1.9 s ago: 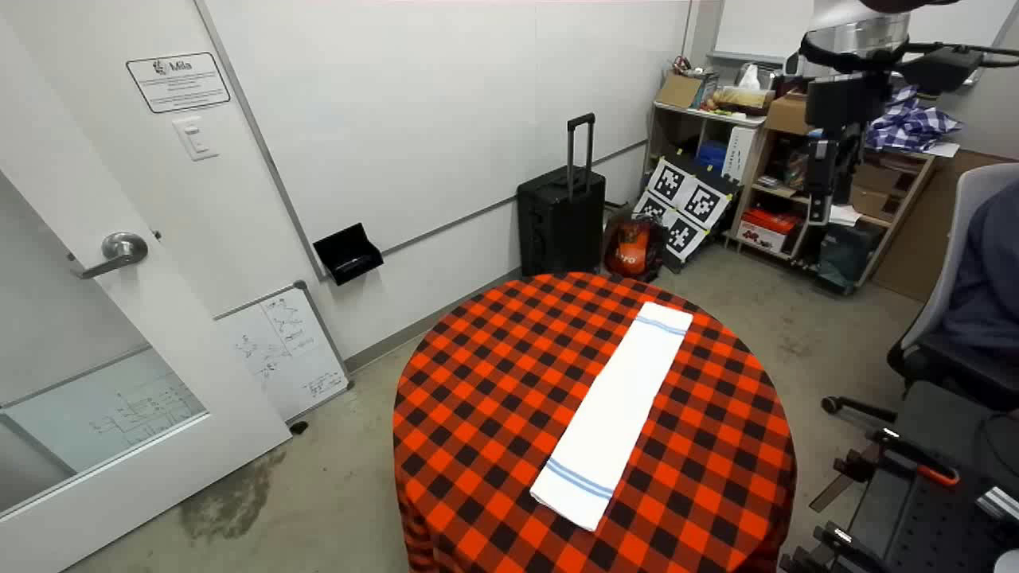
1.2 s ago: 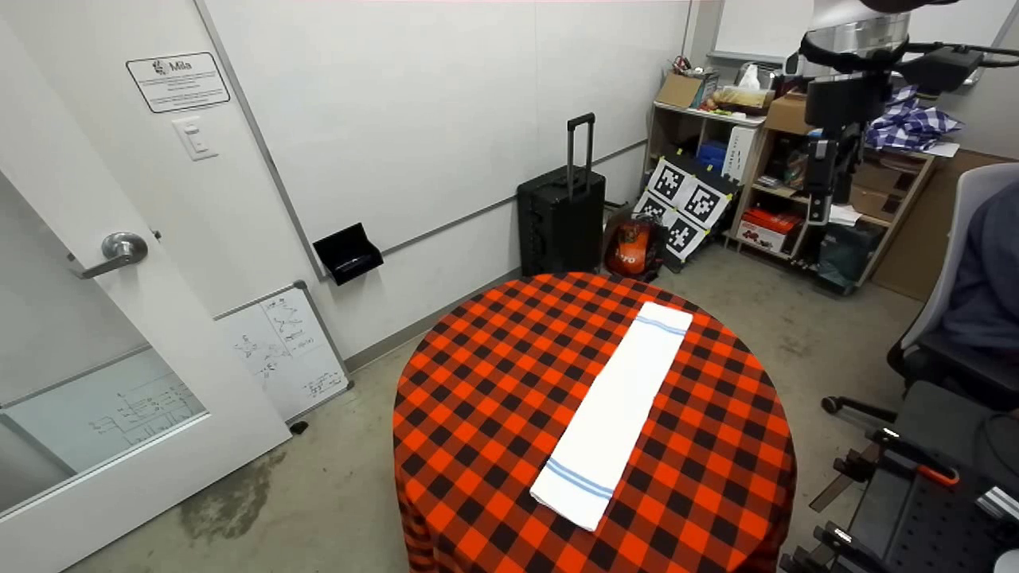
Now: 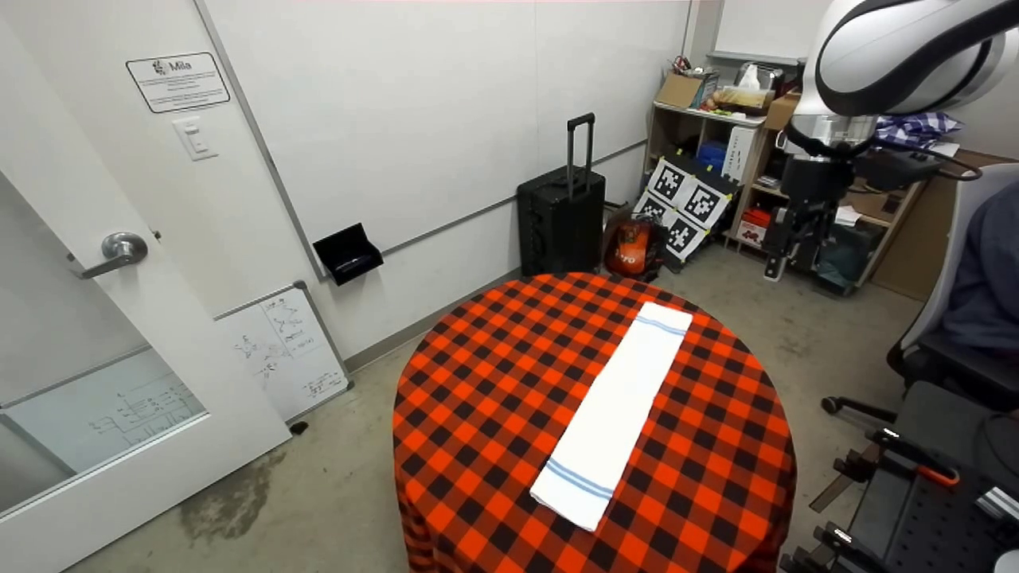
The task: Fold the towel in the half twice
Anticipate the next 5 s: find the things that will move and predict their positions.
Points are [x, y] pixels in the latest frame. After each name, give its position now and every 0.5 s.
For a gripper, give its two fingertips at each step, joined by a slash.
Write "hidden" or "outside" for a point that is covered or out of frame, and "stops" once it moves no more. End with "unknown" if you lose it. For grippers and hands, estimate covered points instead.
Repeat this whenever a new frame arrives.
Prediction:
white towel with blue stripes: [616, 409] [616, 409] [616, 409] [616, 409] [616, 409] [616, 409] [616, 409] [616, 409] [615, 409] [612, 406] [600, 392]
gripper: [804, 267]/[774, 279] [803, 265]/[773, 278] [719, 284]/[689, 303] [668, 313]/[640, 334] [646, 338]/[620, 358] [639, 361]/[614, 381] [634, 371]/[611, 391] [632, 379]/[614, 395] [621, 380]/[616, 384] [616, 375]/[615, 375] [606, 341]/[606, 341]

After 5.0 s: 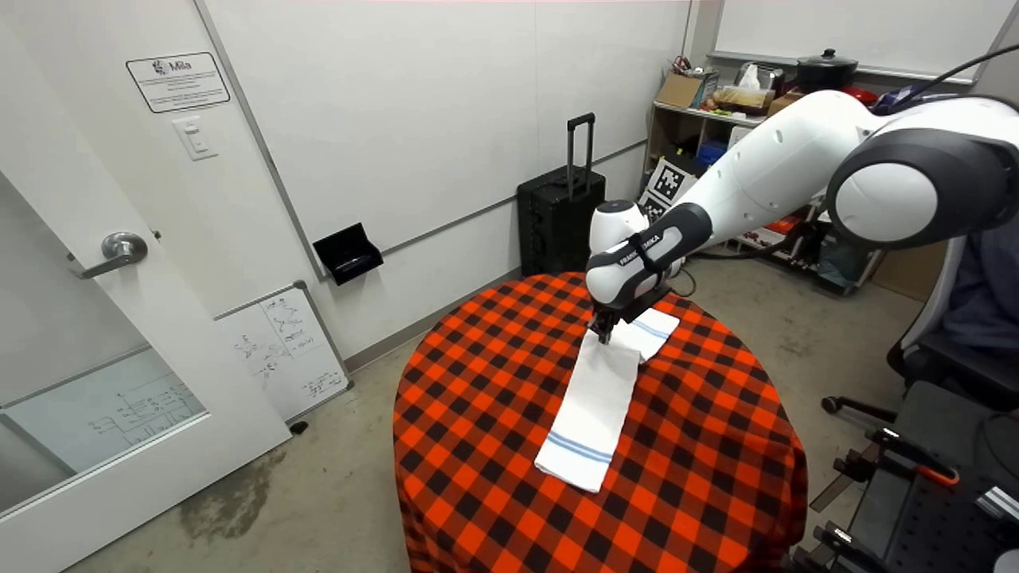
white towel with blue stripes: [600, 392] [593, 383] [585, 374] [563, 375] [538, 377] [533, 394] [548, 401] [573, 404] [595, 391] [604, 373] [607, 371]
gripper: [606, 341]/[606, 341] [602, 319]/[601, 319] [587, 309]/[587, 309] [562, 305]/[561, 306] [530, 318]/[529, 319] [515, 323]/[514, 323] [560, 336]/[559, 337] [598, 366]/[597, 367] [611, 322]/[610, 323] [621, 292]/[620, 293] [627, 308]/[626, 308]

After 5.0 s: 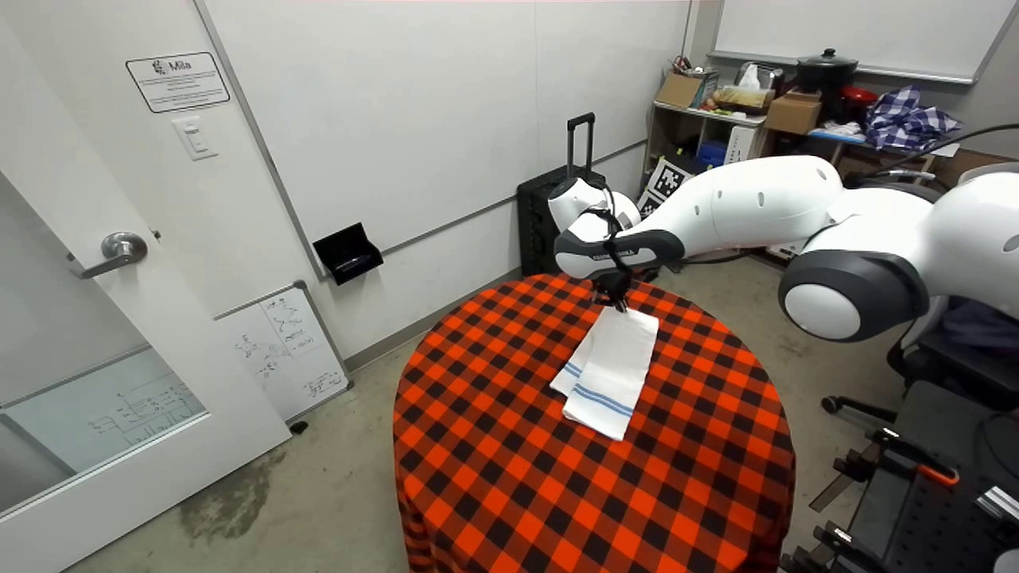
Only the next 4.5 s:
white towel with blue stripes: [607, 371] [600, 387] [600, 398] stops
gripper: [627, 308]/[626, 308] [606, 344]/[606, 344] [596, 378]/[595, 379] [596, 401]/[585, 410] [575, 374]/[549, 384] [588, 337]/[562, 346] [573, 299]/[546, 308] [595, 268]/[569, 281] [640, 245]/[615, 263] [680, 239]/[659, 259]

